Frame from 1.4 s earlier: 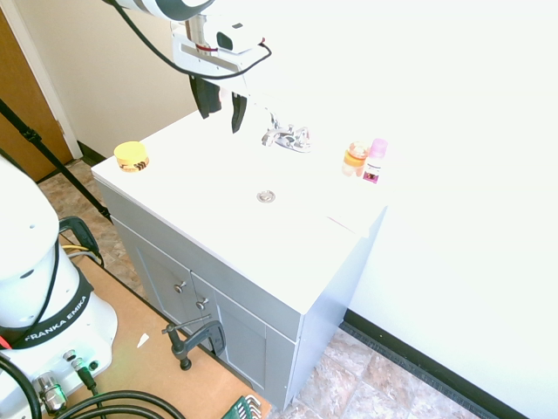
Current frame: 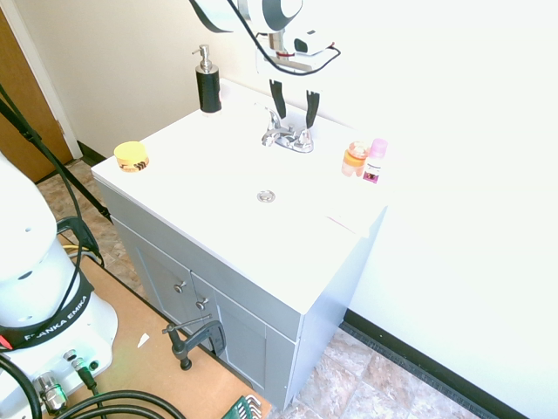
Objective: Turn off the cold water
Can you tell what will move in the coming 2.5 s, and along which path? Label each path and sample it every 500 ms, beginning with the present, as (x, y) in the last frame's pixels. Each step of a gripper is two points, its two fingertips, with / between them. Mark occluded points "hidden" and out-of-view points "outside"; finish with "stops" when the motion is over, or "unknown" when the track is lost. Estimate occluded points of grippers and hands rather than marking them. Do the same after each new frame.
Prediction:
gripper: (312, 119)/(289, 110) (316, 139)/(294, 130) (324, 143)/(301, 134) (336, 145)/(313, 137) (348, 143)/(326, 136) (326, 134)/(304, 123)

